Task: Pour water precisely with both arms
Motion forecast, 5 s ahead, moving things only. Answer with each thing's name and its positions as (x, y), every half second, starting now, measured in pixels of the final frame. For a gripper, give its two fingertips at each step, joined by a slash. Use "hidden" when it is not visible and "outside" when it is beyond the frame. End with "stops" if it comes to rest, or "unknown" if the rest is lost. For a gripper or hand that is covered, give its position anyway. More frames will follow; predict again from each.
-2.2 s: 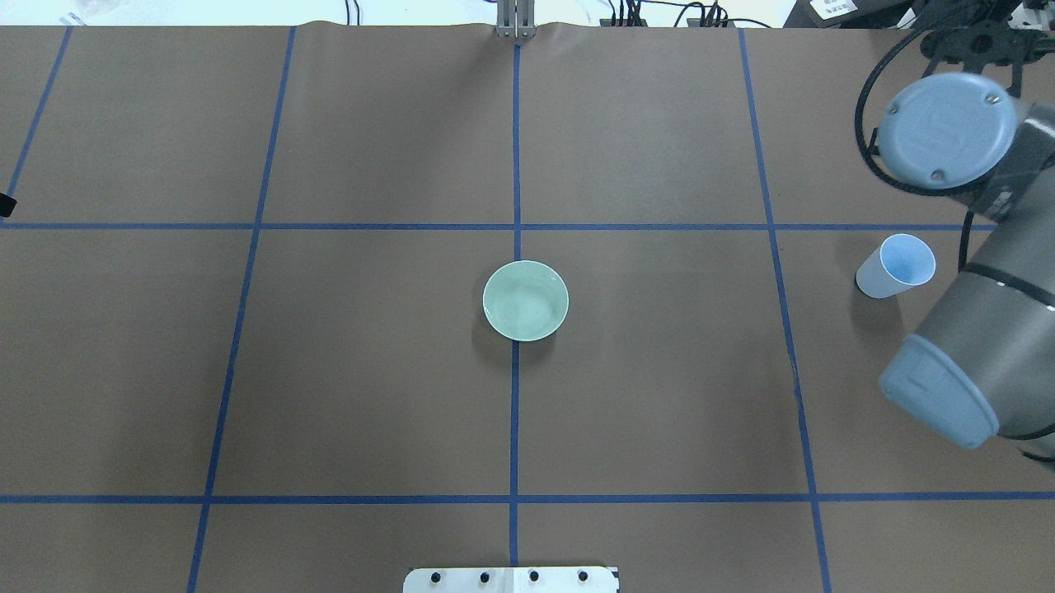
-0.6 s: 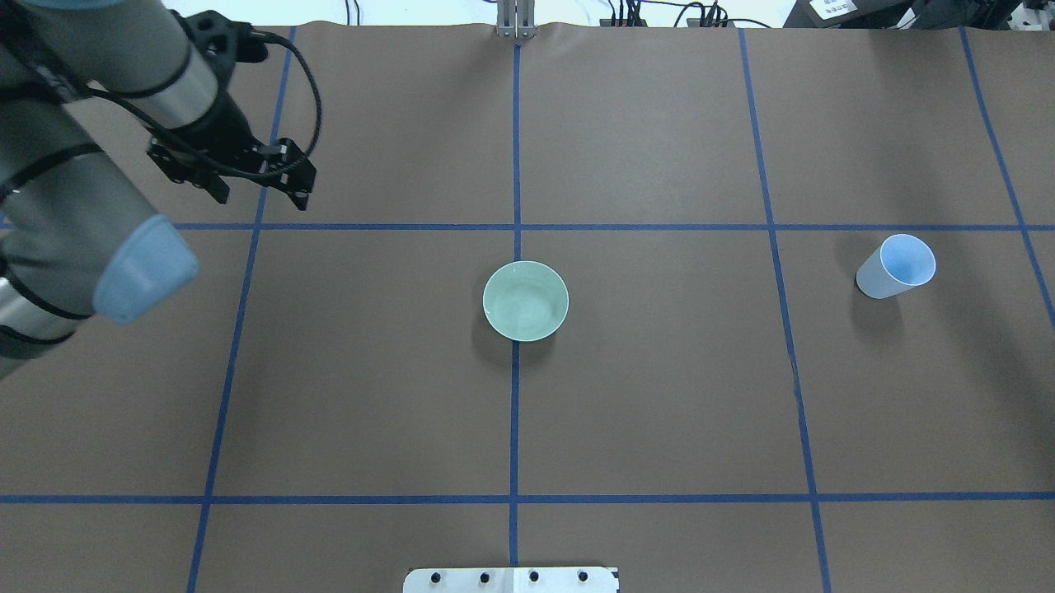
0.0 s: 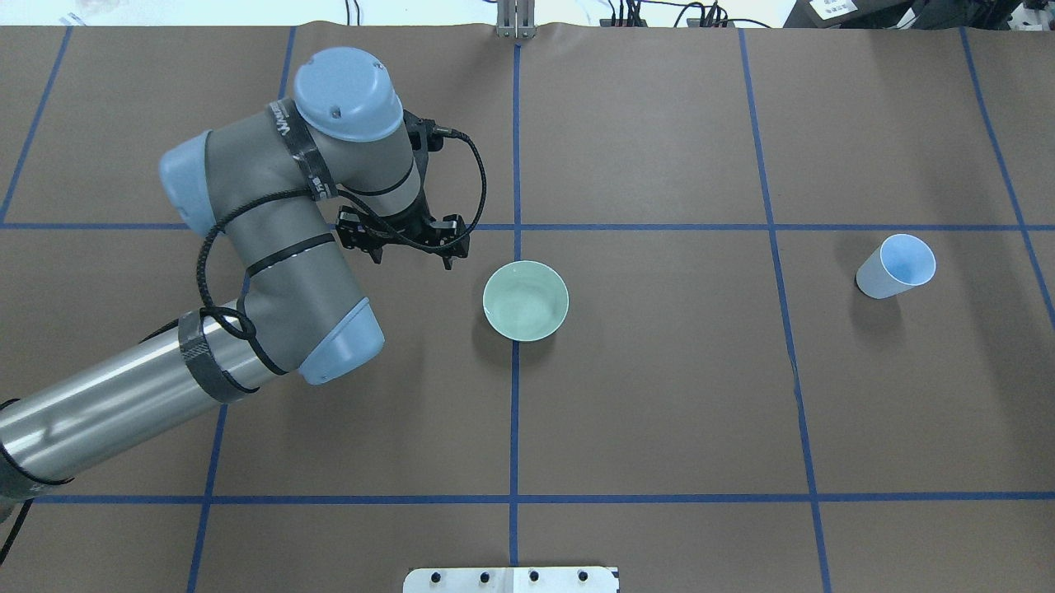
pale green bowl: (526, 301) (526, 301) (526, 301) (526, 301) (527, 301) (533, 296) (520, 274) (449, 246) (308, 239) (207, 256) (136, 269)
robot's left gripper: (379, 255)/(443, 261) (418, 279)/(478, 280) (440, 300)/(497, 300) (462, 303)/(492, 303) (480, 300)/(494, 299) (494, 297)/(495, 297) (487, 282)/(488, 282) (416, 252)/(418, 252) (275, 241)/(276, 241) (157, 256)/(158, 256) (87, 274)/(89, 274)

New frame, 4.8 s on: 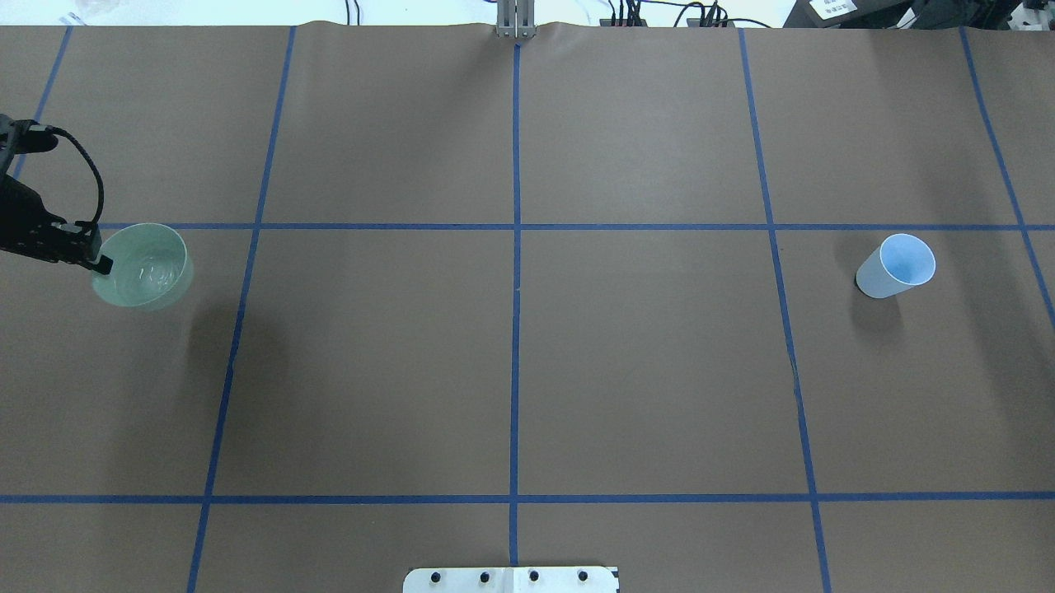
pale green bowl: (142, 267) (126, 273) (111, 280) (105, 286) stops
robot's left gripper: (107, 267)/(108, 267) (69, 283)/(70, 283) (65, 286)/(66, 286) (60, 286)/(74, 285) (53, 282)/(82, 280) outside/(41, 229) outside outside outside outside outside

